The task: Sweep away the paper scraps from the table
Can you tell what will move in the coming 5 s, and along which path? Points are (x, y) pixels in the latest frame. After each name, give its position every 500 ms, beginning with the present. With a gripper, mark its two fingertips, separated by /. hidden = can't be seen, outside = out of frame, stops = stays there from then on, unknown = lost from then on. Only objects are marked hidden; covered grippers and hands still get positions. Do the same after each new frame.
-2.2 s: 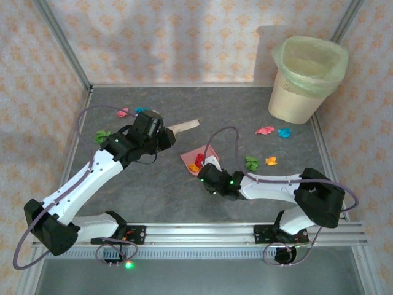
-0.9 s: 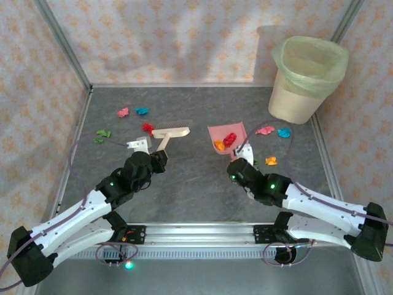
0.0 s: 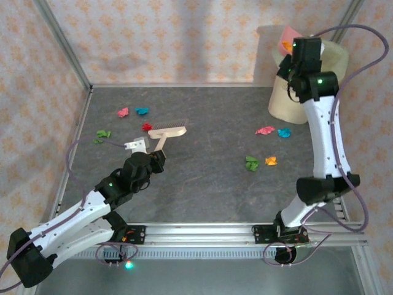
pink dustpan: (292, 44) (303, 33) (296, 50) (300, 52) (314, 53) (316, 47) (323, 40) (325, 37) (297, 47) (261, 62) (236, 89)
orange paper scrap: (287, 46) (308, 36) hidden hidden hidden hidden hidden hidden hidden hidden hidden
robot's right gripper: (288, 66)/(292, 68) (300, 50)/(302, 54) (297, 58)/(298, 62) (302, 59)/(302, 63) (315, 58)/(314, 62) (318, 50)/(316, 54) (325, 47)/(324, 52) (318, 62)/(320, 66) (290, 66)/(292, 69) (245, 85)/(249, 87) (257, 110)/(261, 112)

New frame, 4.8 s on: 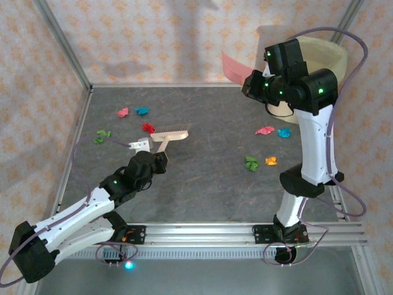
beige hand brush: (168, 136) (169, 138) (161, 132) (145, 132) (142, 127) (145, 121) (150, 124) (161, 140) (165, 152) (139, 109) (142, 108)
pink dustpan: (239, 71) (231, 117) (212, 159) (187, 166) (173, 159) (171, 159) (170, 158) (170, 155) (176, 153) stops
red paper scrap: (149, 129) (149, 129) (149, 129) hidden (149, 129) (149, 129) (152, 130) (165, 141) (175, 156) stops
robot's left gripper: (159, 154)/(163, 153) (160, 155)/(164, 154) (154, 152)/(158, 151) (140, 152)/(145, 151) (137, 140)/(142, 138) (139, 127)/(144, 125) (144, 126)/(148, 124) (153, 141)/(158, 140) (151, 155)/(156, 153) (130, 122)/(134, 119) (143, 100)/(147, 98)
robot's right gripper: (247, 88)/(251, 90) (252, 131)/(256, 133) (225, 172)/(229, 172) (204, 178)/(207, 176) (189, 172)/(191, 170) (185, 174)/(188, 172) (184, 174)/(187, 172) (185, 172)/(188, 170) (187, 169)/(190, 168) stops

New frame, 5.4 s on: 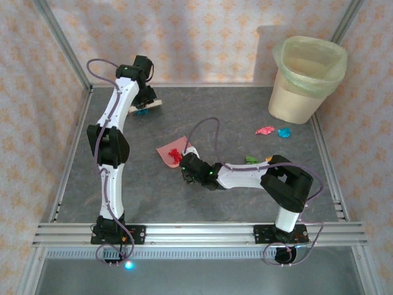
beige hand brush: (145, 107) (155, 116) (163, 137) (157, 132) (164, 143) (161, 154) (159, 149) (162, 142) (158, 138) (147, 137) (145, 134)
pink dustpan: (175, 153) (174, 153) (173, 152) (173, 152) (173, 152) (174, 152) (174, 152) (174, 154) (178, 153) (187, 144) (210, 119)
red paper scrap: (175, 155) (174, 155) (174, 155) (173, 155) (173, 155) (174, 156) (174, 156) (175, 157) (180, 156) (189, 147) (208, 122)
blue paper scrap: (142, 111) (152, 120) (163, 144) (163, 143) (169, 144) (169, 148) (168, 149) (169, 147) (176, 144) (185, 135) (208, 110)
robot's left gripper: (142, 105)/(146, 104) (150, 116)/(155, 114) (155, 138)/(160, 137) (148, 136)/(153, 135) (156, 144)/(161, 142) (151, 155)/(156, 154) (146, 155)/(151, 154) (150, 150)/(155, 148) (144, 145)/(149, 143) (141, 151)/(145, 149) (134, 151)/(138, 149)
robot's right gripper: (187, 169)/(190, 168) (187, 169)/(190, 168) (186, 169)/(189, 168) (185, 169)/(188, 167) (185, 169)/(188, 167) (185, 169)/(188, 167) (184, 169)/(187, 167) (188, 171)/(191, 170) (191, 171)/(194, 170) (197, 164)/(200, 163) (207, 153)/(210, 152)

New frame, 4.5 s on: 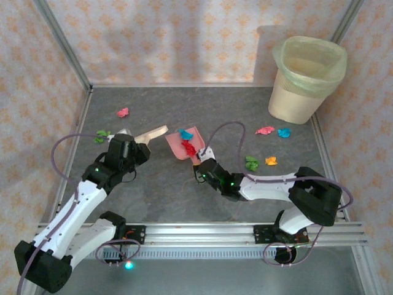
beige hand brush: (147, 137) (145, 134) (142, 131) (141, 130) (142, 130) (142, 130) (142, 130) (142, 130) (138, 129) (126, 130) (119, 133)
pink dustpan: (187, 144) (210, 119) (233, 93) (271, 66) (301, 51) (304, 49) (302, 50) (304, 36) (264, 44) (191, 99) (172, 148)
red paper scrap: (189, 147) (208, 122) (228, 96) (269, 66) (305, 53) hidden hidden hidden hidden hidden hidden
blue paper scrap: (185, 135) (208, 110) (230, 85) (281, 62) hidden hidden hidden hidden hidden hidden hidden
robot's left gripper: (142, 151)/(145, 149) (134, 151)/(138, 149) (136, 151)/(139, 148) (137, 150)/(140, 148) (137, 150)/(140, 148) (137, 150)/(141, 148) (137, 150)/(141, 148) (138, 150)/(141, 148) (137, 150)/(141, 148) (121, 153)/(125, 150) (120, 155)/(123, 152)
robot's right gripper: (197, 164)/(200, 163) (206, 153)/(210, 152) (225, 125)/(229, 125) (272, 88)/(276, 89) (295, 70)/(298, 73) (303, 64)/(304, 68) (300, 58)/(299, 62) (306, 57)/(305, 61) (270, 47)/(272, 50) (208, 126)/(211, 125) (186, 163)/(188, 161)

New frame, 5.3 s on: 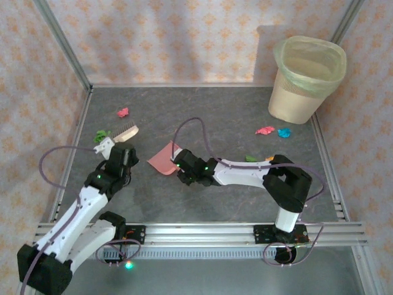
beige hand brush: (122, 136) (125, 130) (128, 123) (132, 117) (144, 134) (147, 136) (149, 135) (154, 138) (159, 147) (156, 145) (153, 142)
pink paper scrap: (123, 112) hidden hidden hidden (154, 141) (154, 143) (155, 145) (156, 146) hidden hidden (155, 148)
robot's left gripper: (122, 155)/(126, 152) (124, 120)/(128, 116) (122, 110)/(125, 107) (131, 119)/(135, 116) (139, 145)/(142, 142) (140, 145)/(143, 142) (138, 137)/(142, 134) (147, 141)/(151, 138) (148, 151)/(152, 148) (142, 134)/(146, 132) (144, 144)/(148, 142)

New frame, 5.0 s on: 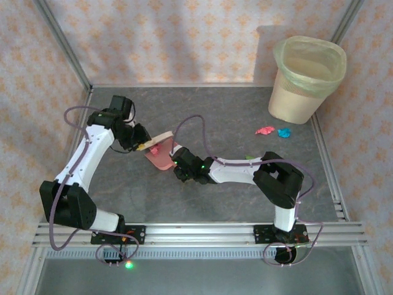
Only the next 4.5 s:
beige hand brush: (153, 142) (157, 146) (120, 122) (125, 127) (129, 132) (136, 138) (151, 144) (155, 148) (153, 146) (153, 142)
pink paper scrap: (155, 148) (165, 154) (162, 155) (161, 155) (159, 155) (159, 155) (161, 158) (160, 160) stops
green paper scrap: hidden hidden hidden hidden hidden (139, 145) (155, 148) (162, 151) stops
robot's left gripper: (144, 144)/(148, 142) (145, 149)/(149, 147) (113, 134)/(117, 130) (87, 127)/(89, 122) (105, 130)/(107, 125) (131, 143)/(134, 139) (143, 150)/(146, 146) (146, 155)/(149, 152) (144, 153)/(147, 150) (144, 148)/(147, 144)

